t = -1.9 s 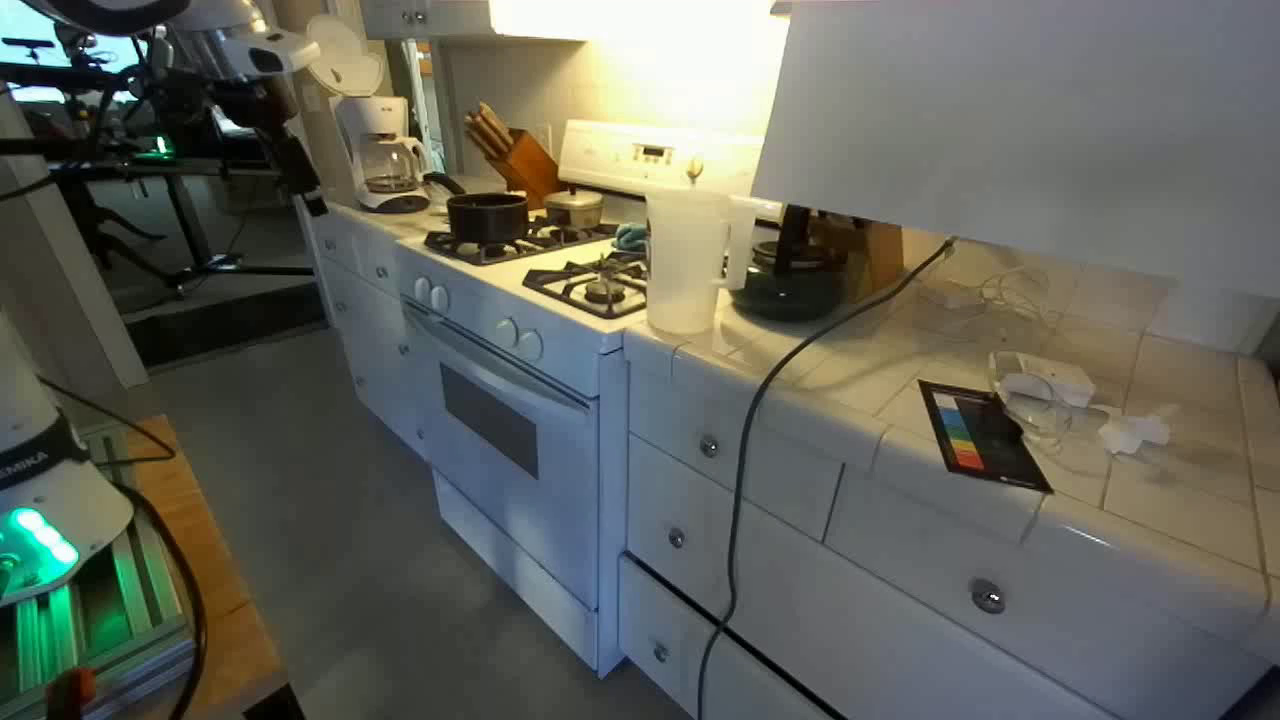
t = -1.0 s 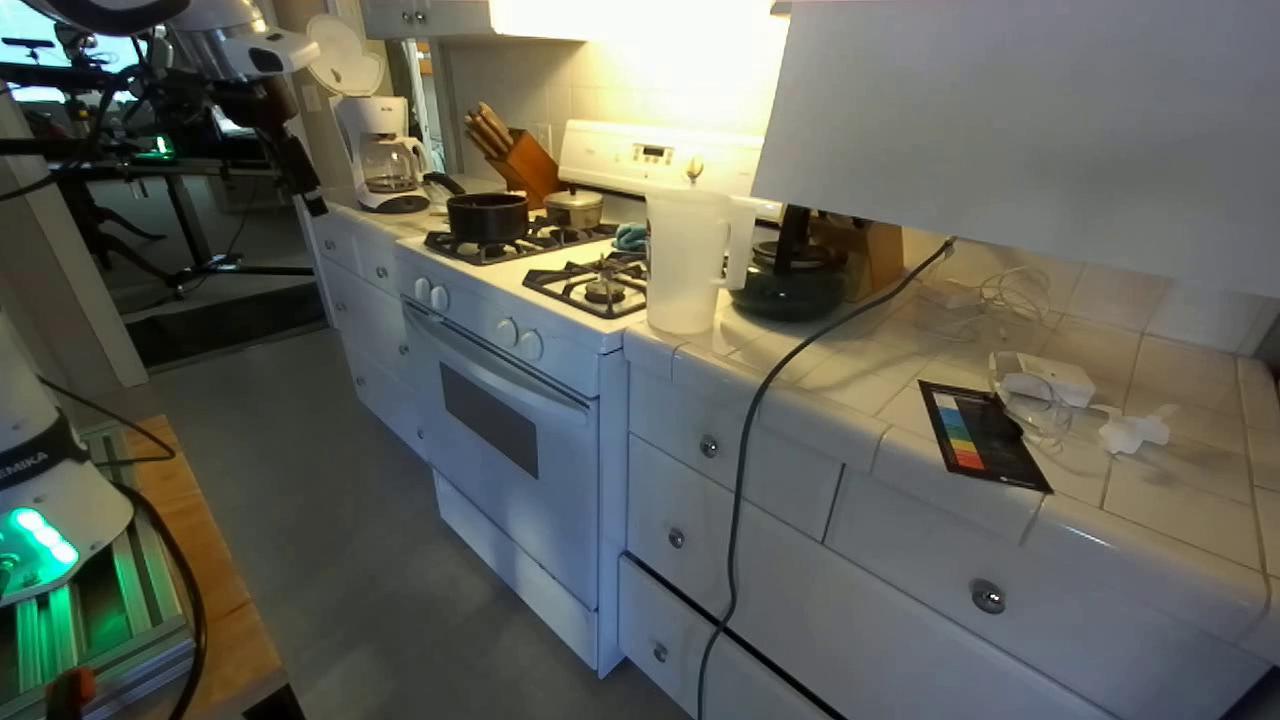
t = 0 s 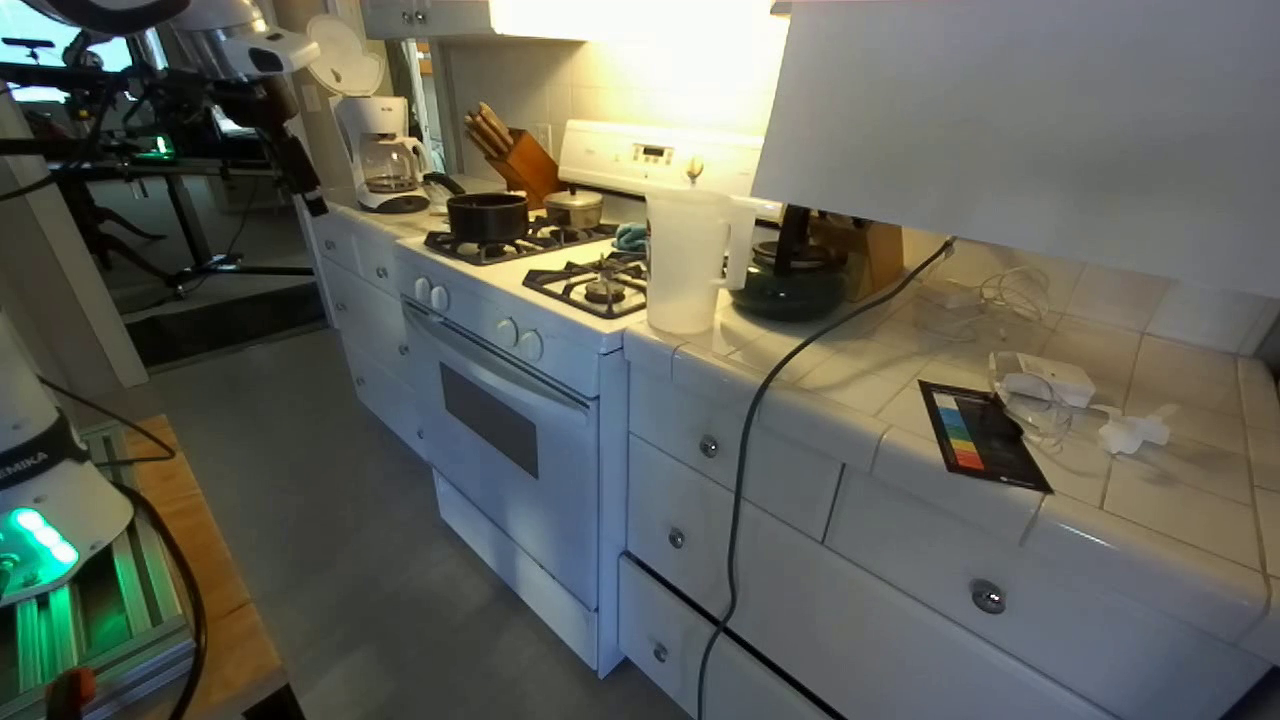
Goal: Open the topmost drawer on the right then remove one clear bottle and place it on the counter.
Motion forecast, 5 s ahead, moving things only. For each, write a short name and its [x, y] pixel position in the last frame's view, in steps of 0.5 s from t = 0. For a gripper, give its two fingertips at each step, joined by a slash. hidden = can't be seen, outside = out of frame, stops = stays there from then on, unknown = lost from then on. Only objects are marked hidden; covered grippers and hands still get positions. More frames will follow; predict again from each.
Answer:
gripper: [323, 213]/[305, 194] [366, 200]/[363, 173] [400, 225]/[418, 187] [406, 281]/[437, 233] [406, 285]/[437, 237] [408, 287]/[435, 239] [459, 354]/[495, 290] [533, 379]/[582, 312] [543, 447]/[607, 396] [542, 499]/[611, 459] [588, 467]/[647, 422]

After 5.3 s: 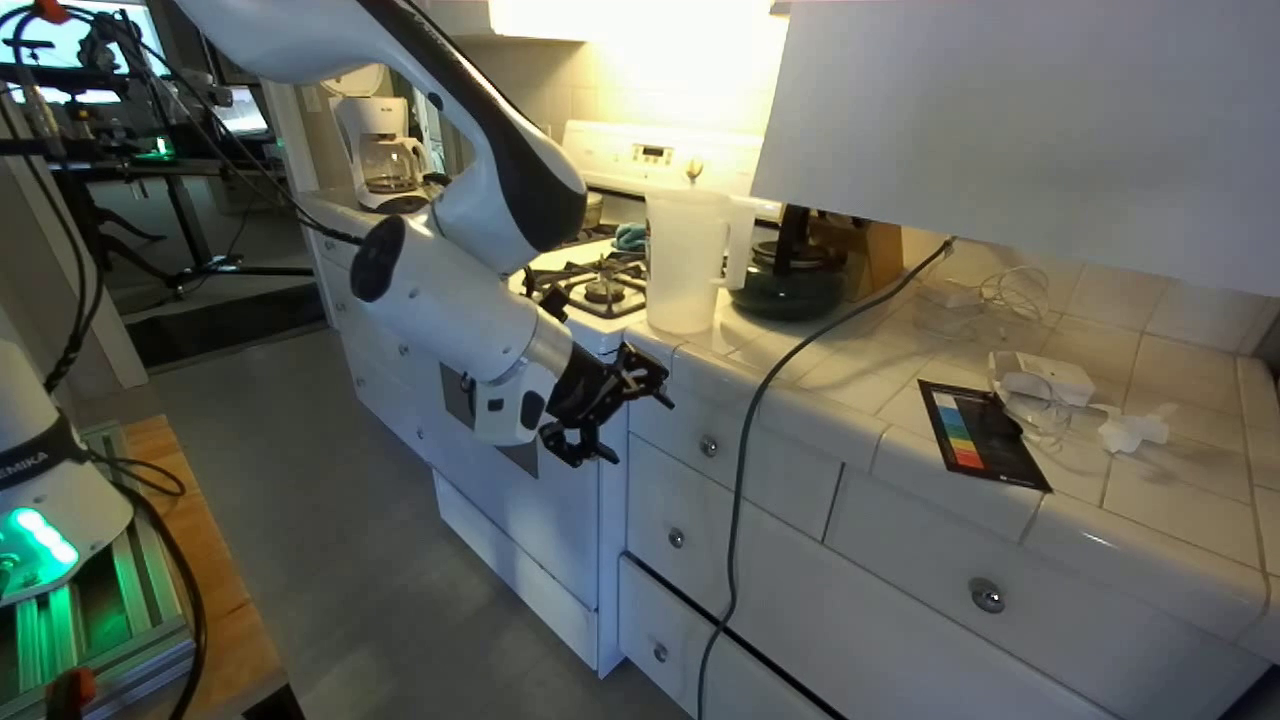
gripper: [614, 457]/[665, 408] [632, 499]/[675, 448] [664, 480]/[697, 428] [668, 490]/[698, 440] [670, 494]/[700, 443] [667, 491]/[693, 440] [663, 506]/[690, 454] [693, 491]/[717, 436] [683, 493]/[706, 440] [683, 494]/[710, 445] [671, 496]/[705, 451]

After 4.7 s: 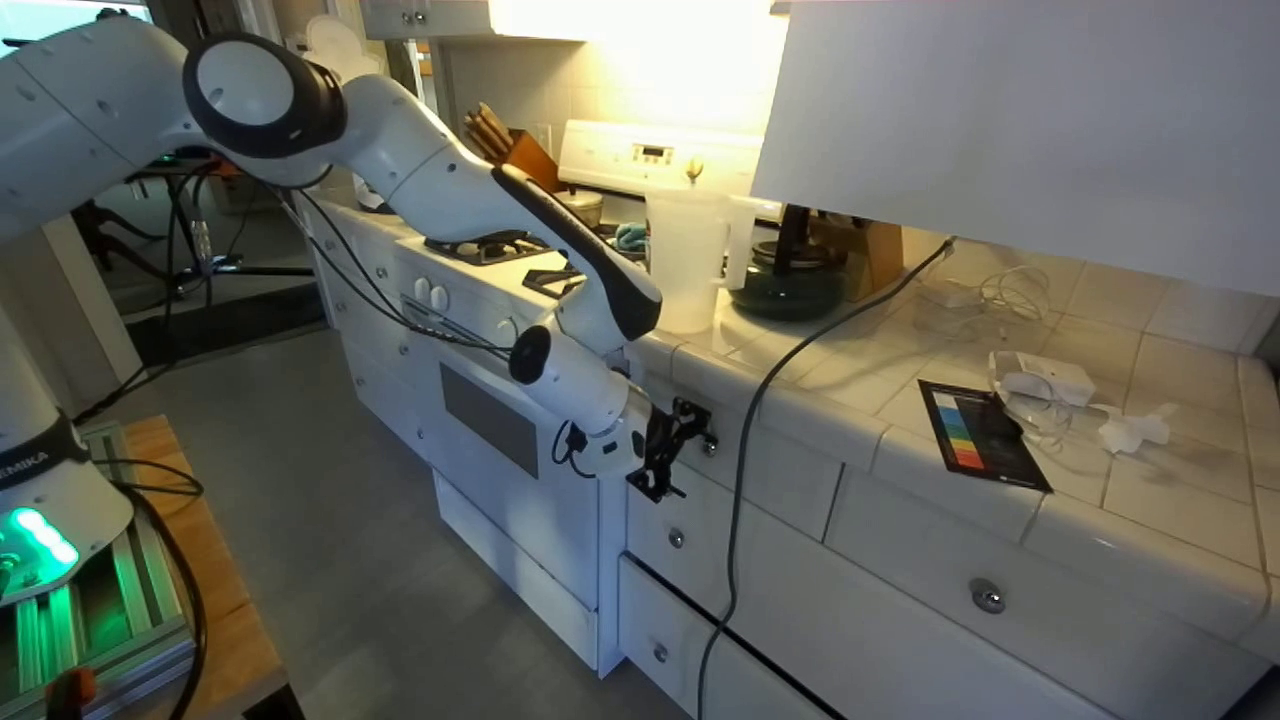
wide white drawer with two knobs: [890, 530] [877, 544] [864, 557] [852, 570] stops
gripper: [680, 493]/[710, 445] [663, 501]/[700, 456] [631, 525]/[678, 485] [532, 624]/[595, 597] [472, 655]/[542, 632] [470, 610]/[545, 568] [496, 541]/[555, 491] [543, 496]/[588, 448] [566, 484]/[594, 442] [663, 430]/[651, 402] [704, 402]/[662, 376]

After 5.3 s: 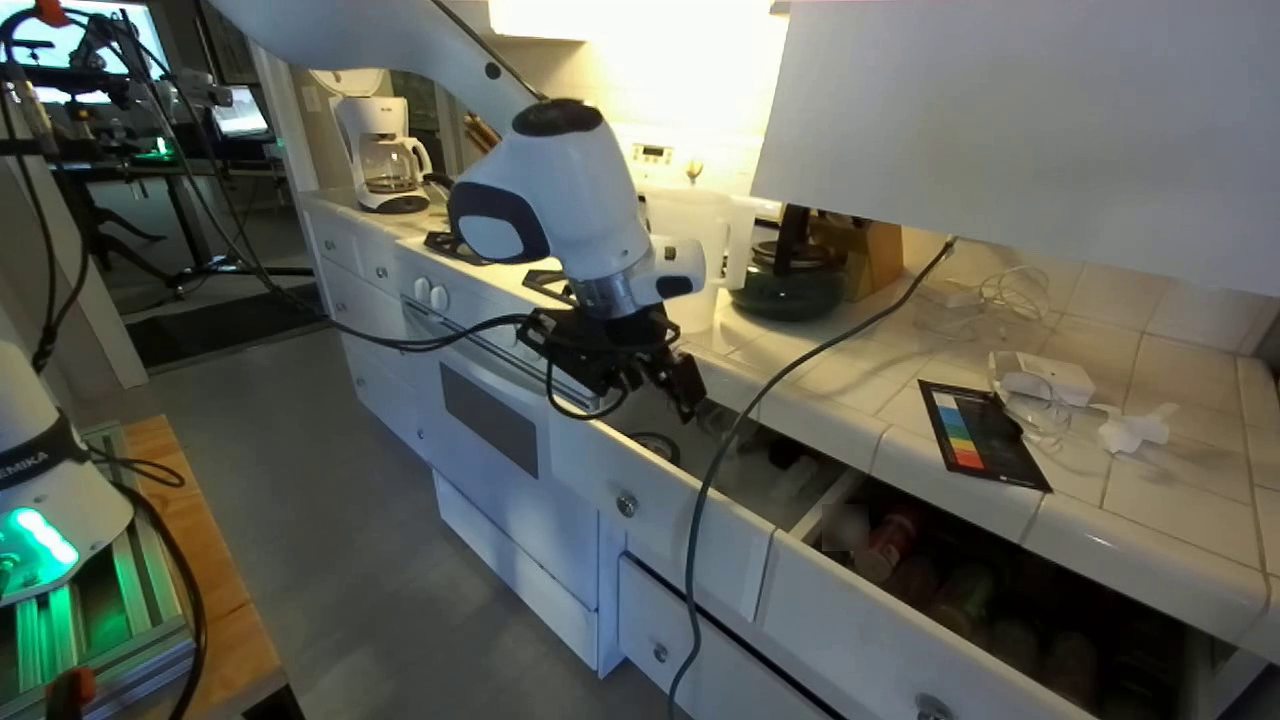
gripper: [686, 420]/[639, 391] [699, 441]/[651, 410] [710, 433]/[659, 407] [753, 457]/[702, 435] [762, 460]/[711, 437] [757, 457]/[717, 437] [748, 445]/[734, 437] [738, 447]/[716, 433] [705, 458]/[668, 430] [695, 439]/[657, 414] [668, 474]/[621, 445]

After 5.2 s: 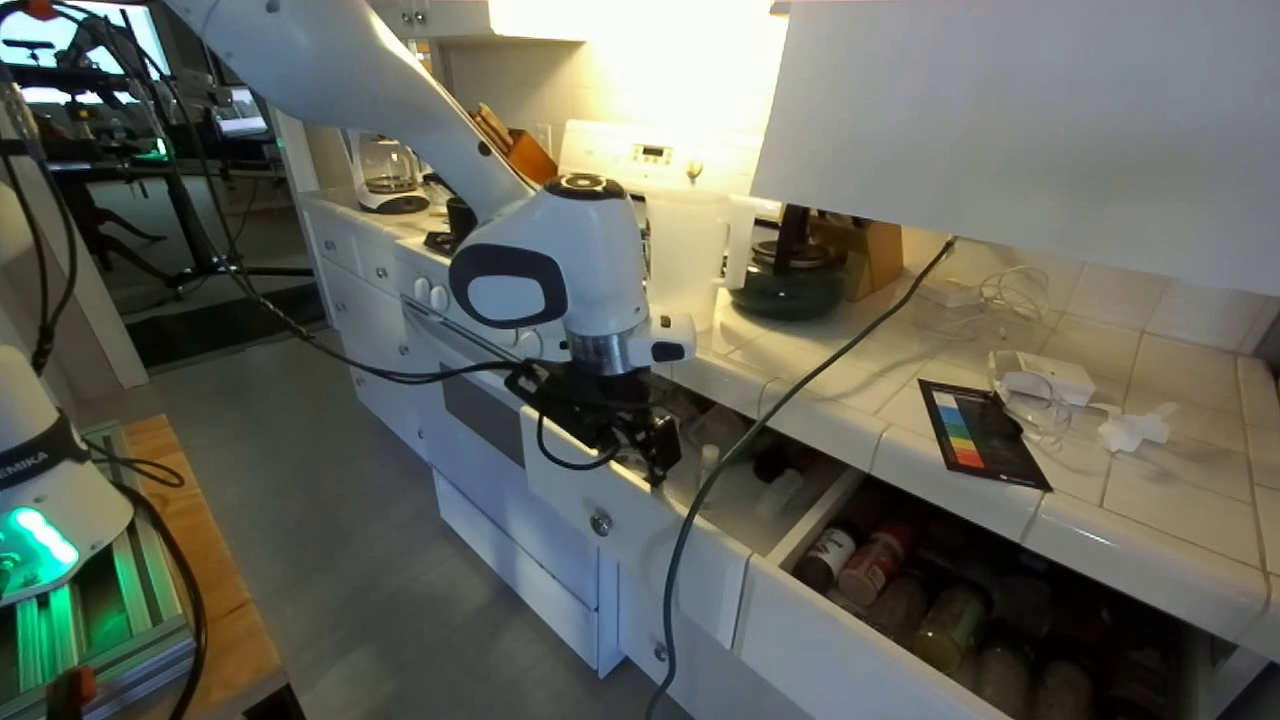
small clear bottle with green label: [708, 476] [703, 481] [702, 482] [702, 482] [702, 482] [702, 482] [702, 465] [703, 422] [704, 379] [727, 339] [759, 300]
gripper: [657, 484]/[610, 452] [709, 443]/[662, 422] [716, 455]/[674, 431] [730, 471]/[692, 442] [722, 473]/[693, 449] [712, 460]/[702, 452] [713, 448]/[704, 440] [693, 394]/[684, 385] [704, 360]/[694, 350] [755, 292]/[742, 285] [780, 261]/[766, 255]

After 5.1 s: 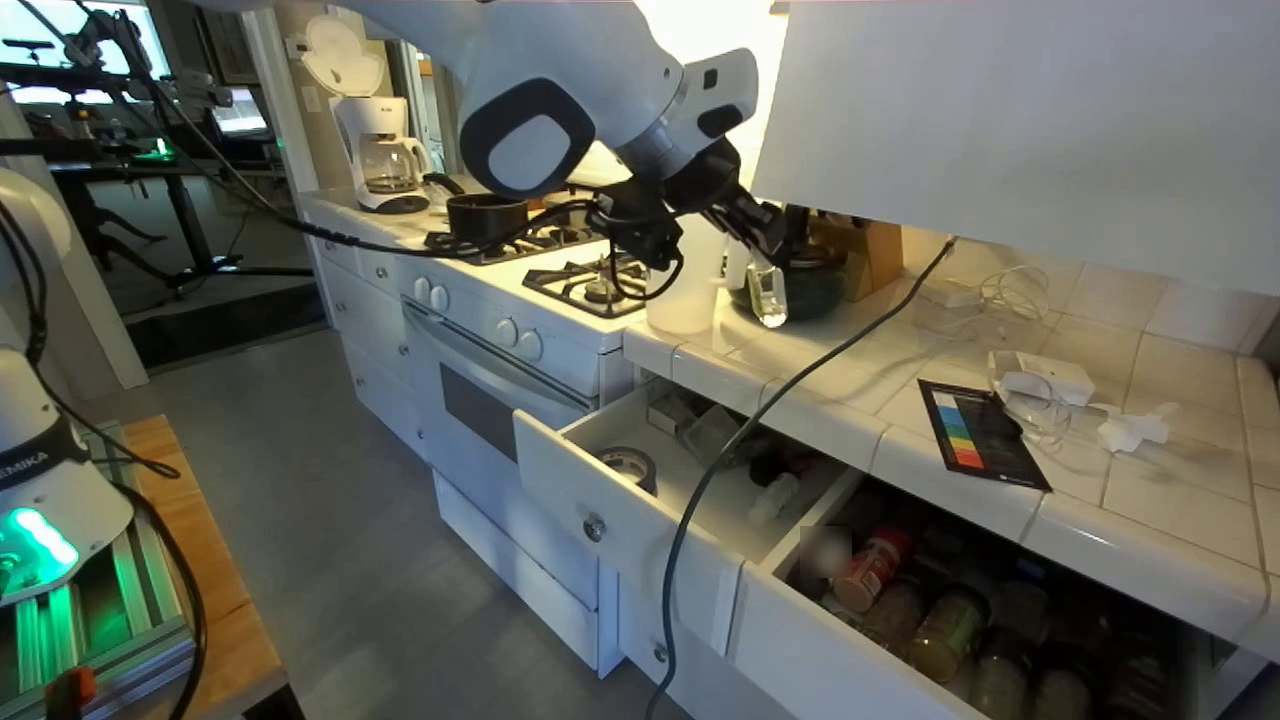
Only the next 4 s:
small clear bottle with green label: [768, 290] [773, 287] [780, 294] [777, 312] [786, 333] stops
gripper: [780, 262]/[766, 255] [787, 262]/[772, 256] [798, 272]/[784, 267] [795, 296]/[782, 290] [805, 316]/[792, 311] [818, 318]/[793, 307] [847, 286]/[795, 271] [868, 211]/[808, 206] [871, 194]/[813, 190]

